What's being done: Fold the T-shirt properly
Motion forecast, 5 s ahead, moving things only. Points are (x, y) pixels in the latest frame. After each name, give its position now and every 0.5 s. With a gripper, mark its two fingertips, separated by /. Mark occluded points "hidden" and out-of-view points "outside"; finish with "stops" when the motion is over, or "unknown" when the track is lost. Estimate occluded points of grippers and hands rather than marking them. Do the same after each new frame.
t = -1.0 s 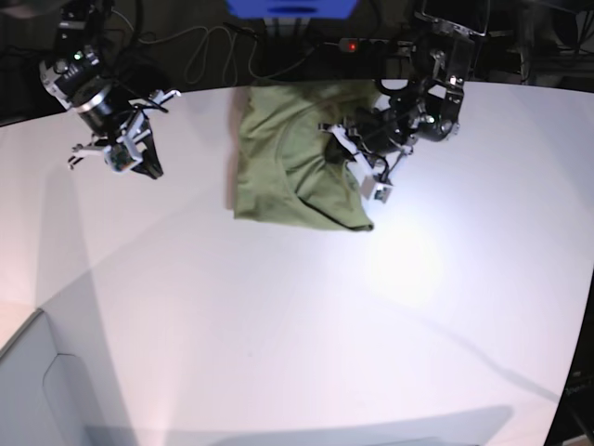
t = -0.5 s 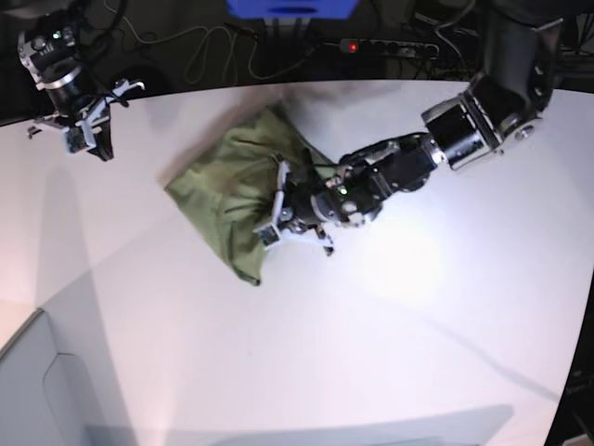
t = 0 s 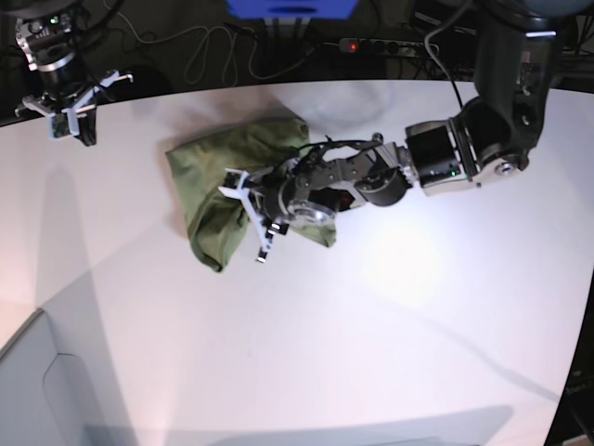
olive green T-shirt: (249, 186) (254, 167) (258, 161) (263, 167) (264, 167) (263, 165) stops
robot's left gripper: (263, 196)/(263, 194) (249, 216)/(260, 190) (277, 280)/(274, 240) (398, 301)/(372, 267) (557, 234)/(520, 224) (560, 211)/(523, 200) (559, 168)/(523, 159) (571, 127)/(536, 122) (574, 109)/(539, 105) (567, 100)/(533, 96) (528, 57)/(513, 56)
robot's right gripper: (82, 145)/(82, 145) (92, 138)/(91, 138) (156, 149)/(155, 149) (217, 150)/(216, 150) (179, 158)/(178, 159) (185, 139)/(184, 140) (267, 141)/(266, 142) (315, 121)/(315, 122) (313, 135)/(312, 135) (305, 124)/(305, 125) (221, 109)/(220, 109)

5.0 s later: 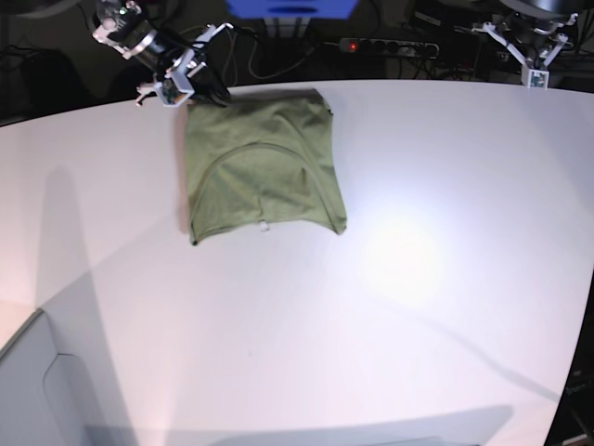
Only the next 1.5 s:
robot's left gripper: (528, 57)/(513, 56) (484, 37)/(484, 37) (413, 6)/(413, 6) (384, 9)/(384, 9)
robot's right gripper: (221, 109)/(220, 109) (158, 71)/(157, 72) (182, 33)/(181, 33) (200, 7)/(199, 7)

